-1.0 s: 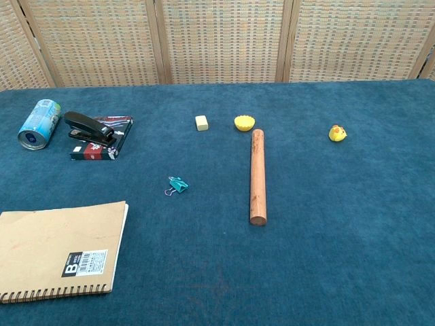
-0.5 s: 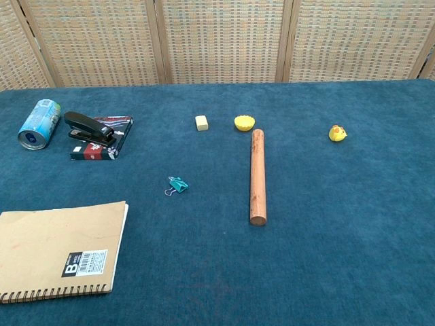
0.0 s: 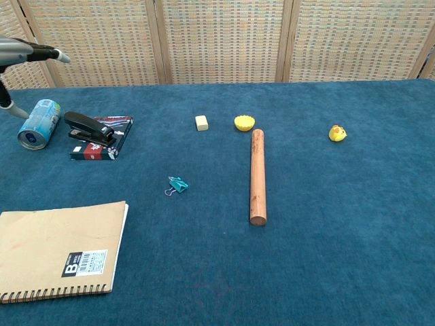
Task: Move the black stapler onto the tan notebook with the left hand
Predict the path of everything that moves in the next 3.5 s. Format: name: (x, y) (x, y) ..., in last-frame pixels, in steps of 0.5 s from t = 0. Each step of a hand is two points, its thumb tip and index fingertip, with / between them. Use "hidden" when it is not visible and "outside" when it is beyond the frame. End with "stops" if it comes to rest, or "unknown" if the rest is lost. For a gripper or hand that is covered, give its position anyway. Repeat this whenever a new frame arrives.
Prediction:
black stapler: (90, 129) (90, 129) (92, 128) (85, 120) (63, 134) (36, 204) (52, 235) (52, 236)
five-fingered robot hand: (28, 117)/(69, 61) (79, 135)/(104, 107) (91, 135)/(103, 117) (85, 128)/(93, 113) (60, 143)/(73, 130) (27, 215)/(47, 200) (36, 246)/(86, 211) (30, 253)/(120, 185)

